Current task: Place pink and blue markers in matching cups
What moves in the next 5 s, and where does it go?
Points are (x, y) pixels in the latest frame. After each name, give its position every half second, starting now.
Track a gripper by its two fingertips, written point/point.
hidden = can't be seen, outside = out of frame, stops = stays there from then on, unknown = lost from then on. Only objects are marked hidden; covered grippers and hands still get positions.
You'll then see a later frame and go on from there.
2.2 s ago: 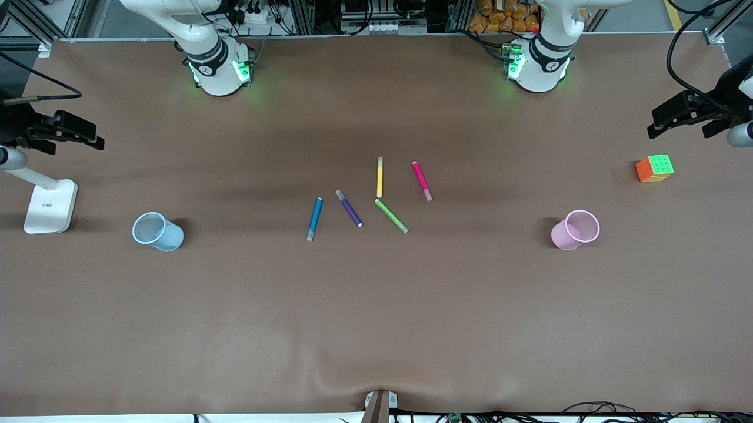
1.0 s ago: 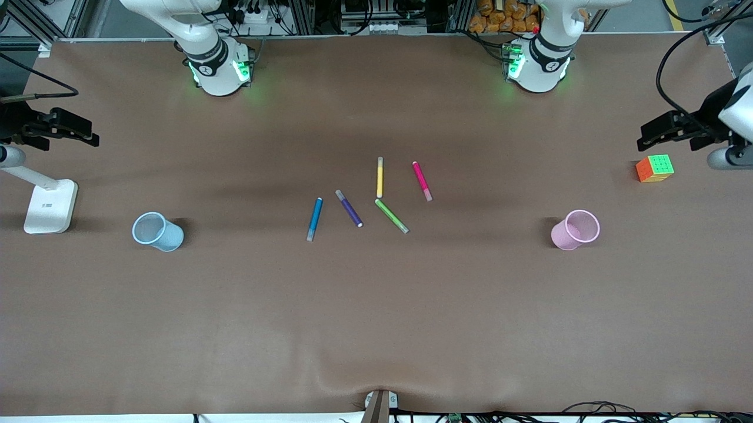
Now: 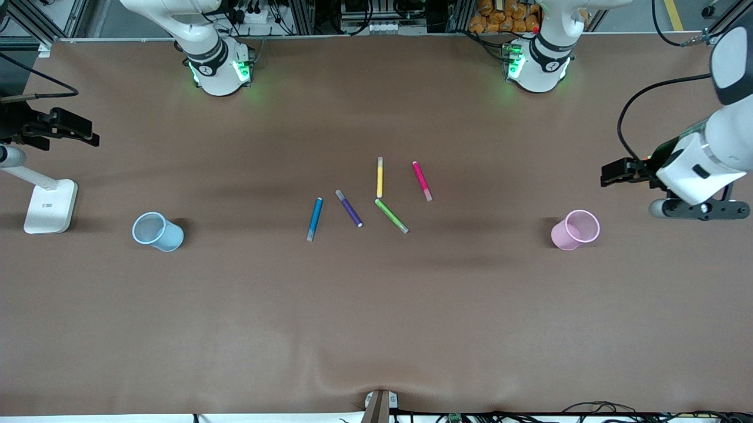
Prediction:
robot's left gripper: (606, 184)/(651, 185) (570, 193)/(614, 194) (542, 208)/(584, 208) (510, 214)/(550, 213) (468, 211)/(504, 208) (444, 204)/(476, 196) (427, 195)/(455, 185) (425, 195)/(453, 186) (419, 191)/(441, 183) (420, 195)/(437, 189) (422, 195)/(434, 191)
robot's right gripper: (51, 146)/(96, 142) (53, 147)/(99, 142) (53, 145)/(99, 141) (55, 148)/(100, 144) (55, 148)/(101, 144) (56, 148)/(101, 144) (56, 148)/(101, 144) (60, 148)/(104, 144) (64, 149)/(108, 145) (71, 154)/(116, 148) (78, 158)/(122, 152)

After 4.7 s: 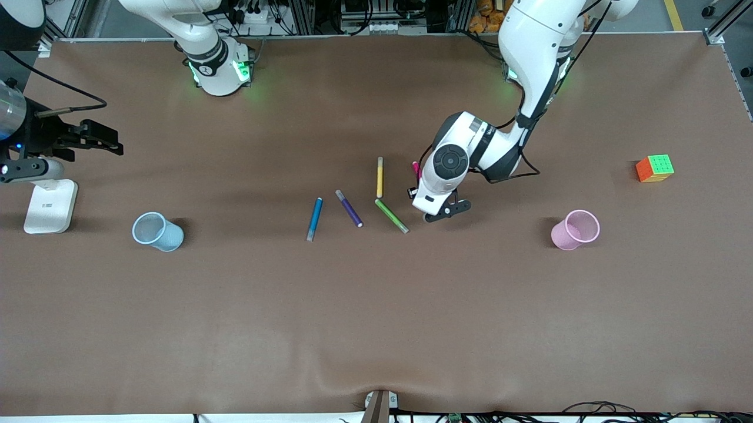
pink marker: (421, 181) (421, 182) (422, 184) (442, 192) (483, 204) (523, 215) (559, 225) (585, 232) (600, 237) stops
robot's left gripper: (422, 195)/(435, 190) (423, 196)/(433, 192) (426, 196)/(430, 194) (444, 206)/(449, 204) (491, 224)/(497, 222) (529, 236)/(536, 235) (565, 245)/(571, 245) (591, 249)/(598, 249) (602, 254)/(609, 254) (608, 252)/(615, 252) (602, 254)/(609, 254)
robot's right gripper: (75, 156)/(120, 150) (82, 161)/(126, 154) (133, 193)/(173, 184) (201, 214)/(239, 203) (248, 227)/(283, 222) (284, 232)/(316, 231) (285, 236)/(315, 236) (295, 234)/(324, 233) (295, 234)/(325, 234) (296, 234)/(325, 234) (305, 236)/(316, 236)

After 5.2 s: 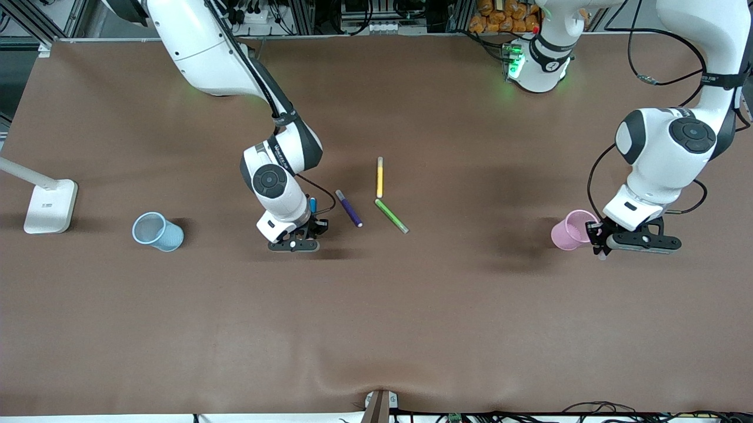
pink marker: (598, 240) (592, 238) (586, 236) (581, 234) stops
blue marker: (311, 220) (274, 214) (237, 208) (205, 204) (191, 208) (172, 218) (154, 227) (148, 226) (147, 226) (147, 228) (149, 235)
robot's left gripper: (599, 253)/(606, 254) (597, 252)/(603, 252) (589, 247)/(595, 248) (580, 246)/(608, 248) (584, 250)/(622, 252) (589, 252)/(629, 255) (591, 249)/(632, 252) (599, 233)/(643, 238) (619, 202)/(667, 205) (631, 168)/(682, 171) (648, 143)/(700, 147)
robot's right gripper: (308, 236)/(313, 236) (289, 233)/(295, 232) (238, 230)/(244, 228) (214, 222)/(220, 218) (207, 221)/(212, 216) (192, 228)/(196, 222) (173, 233)/(176, 226) (160, 228)/(162, 221) (156, 226)/(158, 219) (157, 224)/(158, 217) (146, 235)/(150, 208)

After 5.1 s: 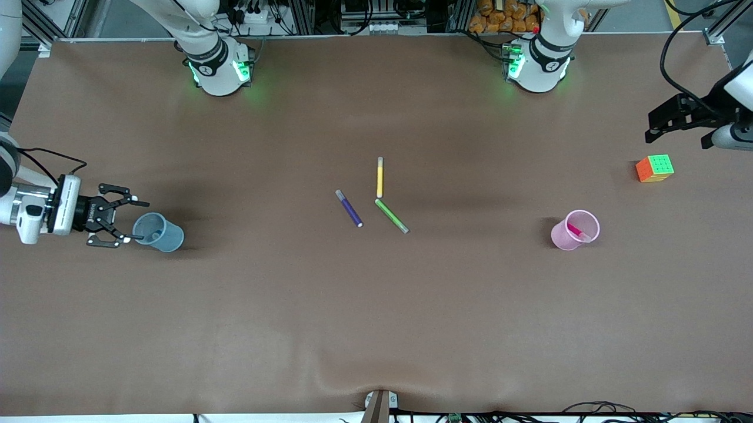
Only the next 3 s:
robot's right gripper: (144, 236)/(149, 207) (128, 237)/(134, 201) (112, 223)/(124, 186) (81, 193)/(108, 163) (69, 165)/(109, 153) (53, 143)/(98, 144) (37, 135)/(83, 137)

